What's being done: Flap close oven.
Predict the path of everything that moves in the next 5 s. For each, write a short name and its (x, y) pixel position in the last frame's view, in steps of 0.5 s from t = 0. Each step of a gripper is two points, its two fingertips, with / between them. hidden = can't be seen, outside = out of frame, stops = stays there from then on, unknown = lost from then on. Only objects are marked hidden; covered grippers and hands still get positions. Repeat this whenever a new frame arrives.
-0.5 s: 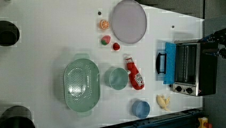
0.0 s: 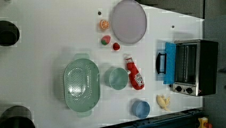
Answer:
blue oven door with black handle: (169, 63) (169, 63) (169, 63) (169, 63) (169, 63) (169, 63) (170, 63) (173, 63) (180, 64) (183, 64) (186, 64)
robot gripper: outside outside outside (161, 52)/(165, 57) (162, 51)/(165, 56) (163, 51)/(165, 57) (165, 51)/(166, 57) (167, 51)/(169, 58) (181, 46)/(185, 54) (189, 45)/(196, 54) (198, 44)/(206, 53)

